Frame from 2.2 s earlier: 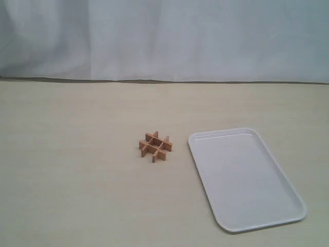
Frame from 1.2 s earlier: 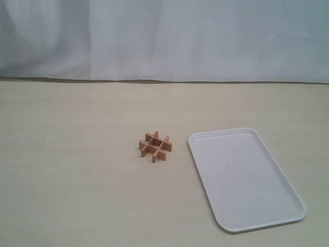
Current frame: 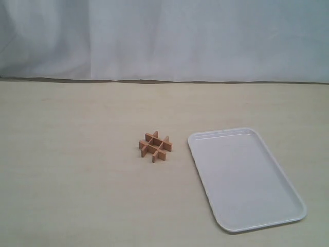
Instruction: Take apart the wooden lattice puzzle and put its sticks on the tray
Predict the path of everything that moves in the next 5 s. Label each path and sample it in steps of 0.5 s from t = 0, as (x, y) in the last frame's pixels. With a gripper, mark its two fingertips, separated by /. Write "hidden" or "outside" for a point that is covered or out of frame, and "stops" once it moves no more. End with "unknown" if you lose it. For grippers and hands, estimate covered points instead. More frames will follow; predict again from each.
notched wooden stick: (153, 150) (153, 150) (153, 150) (153, 150) (153, 150) (153, 150) (153, 150) (154, 151) (154, 153) (152, 153) (176, 132)
notched wooden stick: (159, 142) (159, 142) (159, 142) (159, 142) (159, 142) (159, 142) (159, 142) (158, 142) (154, 144) (153, 146) (153, 147)
notched wooden stick: (160, 149) (160, 149) (160, 149) (160, 149) (160, 149) (160, 149) (160, 149) (160, 150) (160, 153) (160, 155) (160, 156)
notched wooden stick: (150, 144) (150, 144) (150, 144) (150, 144) (150, 144) (150, 144) (150, 144) (149, 145) (147, 150) (147, 153) (147, 153)
black robot gripper: outside (19, 111)/(15, 108) (81, 142)/(73, 133) (133, 141)/(134, 131) (132, 145)/(134, 134) (133, 147)/(138, 136) (136, 153)/(141, 143) (138, 155)/(143, 146) (140, 156)/(141, 151) (138, 156)/(139, 152) (163, 141)/(162, 137)

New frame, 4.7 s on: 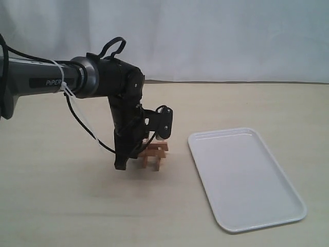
notched wooden stick: (151, 153) (192, 119) (217, 113) (231, 126) (231, 138) (228, 147) stops
black robot gripper: (137, 156)/(138, 152) (180, 132)/(178, 127) (208, 130)/(204, 125) (224, 142)/(221, 137) (228, 149)/(222, 143) (231, 148)/(222, 140) (216, 131)/(207, 124) (164, 127)/(161, 119) (137, 132)/(137, 124) (133, 139)/(135, 130) (137, 152)/(139, 140)

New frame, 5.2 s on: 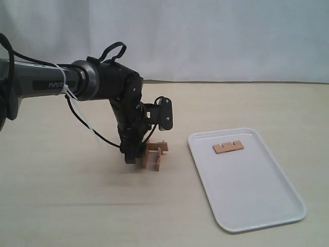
notched wooden stick: (153, 147) (153, 147) (153, 147) (157, 132) (185, 124) (252, 127) (247, 136) (242, 146) (242, 160) (244, 170) (244, 170)
black robot gripper: (139, 156)/(141, 145) (142, 156)/(142, 145) (139, 153)/(140, 148) (142, 138)/(142, 134) (171, 134)/(170, 130) (241, 146)/(237, 141) (236, 153)/(232, 149) (232, 161)/(228, 156) (233, 164)/(228, 156) (245, 138)/(240, 127) (181, 128)/(169, 125)

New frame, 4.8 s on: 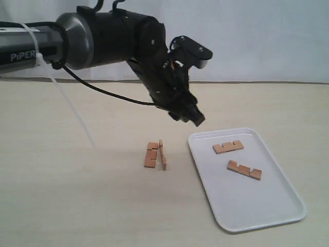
notched wooden stick: (162, 155) (162, 155) (162, 155) (162, 155) (162, 155) (162, 155) (161, 155) (165, 158) (166, 159) (167, 159) (169, 160)
black robot gripper: (187, 120)/(176, 119) (172, 138)/(157, 134) (168, 145)/(149, 140) (171, 147)/(154, 142) (169, 159)/(155, 153) (166, 161)/(156, 157) (168, 161)/(156, 157) (165, 160)/(157, 157) (166, 160)/(156, 157) (170, 164)/(154, 157) (172, 165)/(158, 158)

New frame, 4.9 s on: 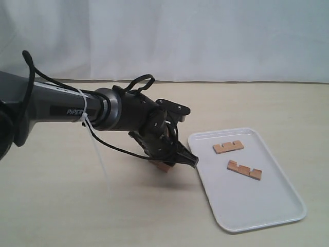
notched wooden stick: (170, 160) (169, 162) (168, 164) (168, 166) (168, 166) (168, 166) (168, 166) (170, 166) (199, 161) hidden (249, 188)
black robot gripper: (172, 165)/(157, 158) (174, 167)/(159, 159) (176, 168)/(160, 159) (177, 171)/(160, 162) (176, 177)/(159, 167) (173, 169)/(159, 161) (172, 174)/(161, 166) (173, 172)/(165, 166) (198, 169)/(191, 164) (240, 189)/(232, 184) (253, 195)/(240, 187)

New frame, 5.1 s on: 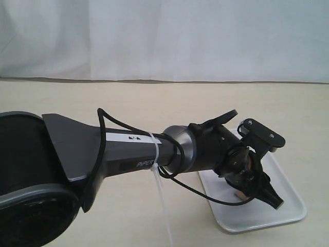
notched wooden stick: hidden (156, 154) (156, 154) (156, 154) (156, 154) (189, 136) hidden (229, 174) stops
black robot gripper: (254, 195)/(240, 186) (222, 161)/(205, 150) (171, 148)/(155, 137) (160, 160)/(144, 149) (159, 165)/(149, 156) (188, 145)/(180, 141) (224, 179)/(215, 173) (226, 166)/(211, 159) (131, 150)/(117, 146) outside outside

